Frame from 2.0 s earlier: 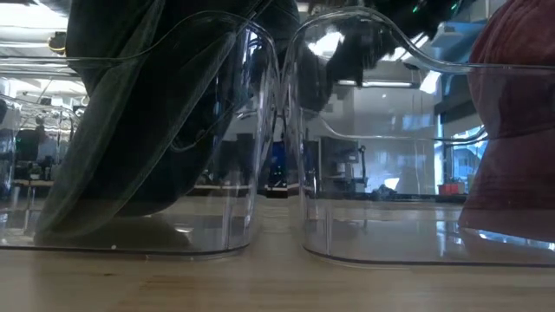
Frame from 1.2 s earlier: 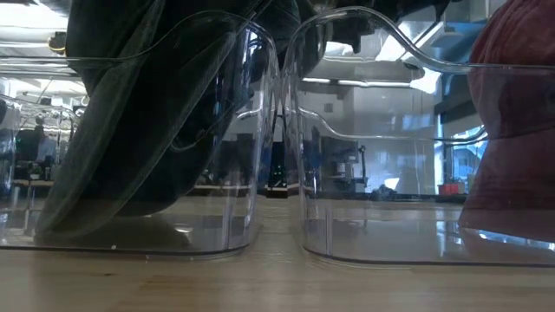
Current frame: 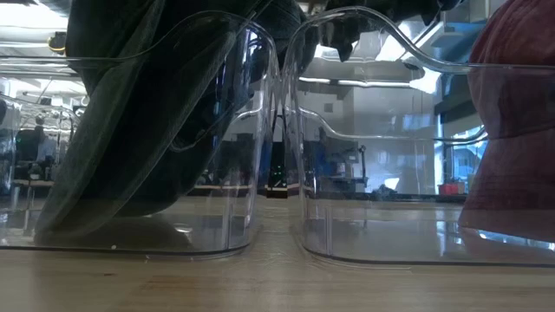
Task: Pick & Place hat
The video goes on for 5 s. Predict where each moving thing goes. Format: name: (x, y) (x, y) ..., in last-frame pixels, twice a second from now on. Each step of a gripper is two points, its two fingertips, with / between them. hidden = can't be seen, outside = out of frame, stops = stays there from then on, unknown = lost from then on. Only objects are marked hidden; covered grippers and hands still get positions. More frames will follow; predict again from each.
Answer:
right gripper: (256, 39)/(243, 19) (256, 36)/(243, 17) (256, 28)/(245, 10) outside outside outside outside outside outside outside outside

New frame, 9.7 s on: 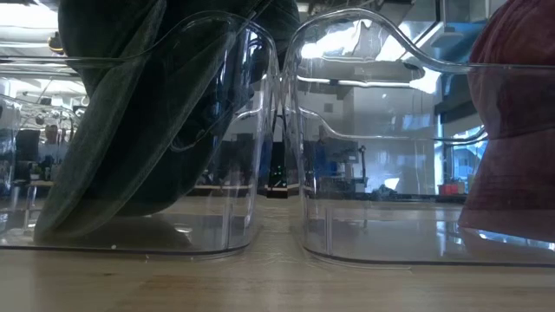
dark gray baseball cap: hidden hidden hidden hidden hidden hidden hidden hidden (44, 36) (54, 87) (62, 94)

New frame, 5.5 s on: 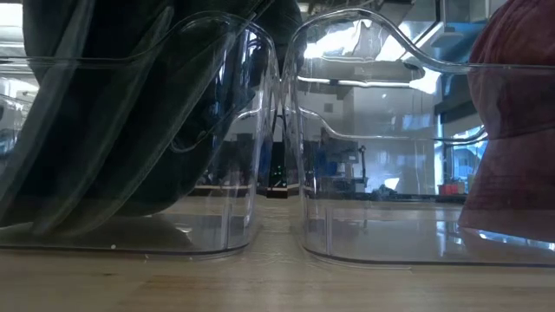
left gripper: outside outside outside outside (247, 48)/(238, 26) (256, 65)/(246, 45) (260, 75)/(250, 58) (261, 82)/(251, 67) (259, 87)/(249, 74) (256, 92)/(247, 81) (255, 94)/(246, 83)
right gripper: outside outside outside outside (427, 30)/(442, 5) (435, 44)/(449, 21) (435, 59)/(447, 38) (433, 72)/(443, 52) (432, 77)/(440, 61) (430, 83)/(437, 70) (429, 85)/(435, 75)

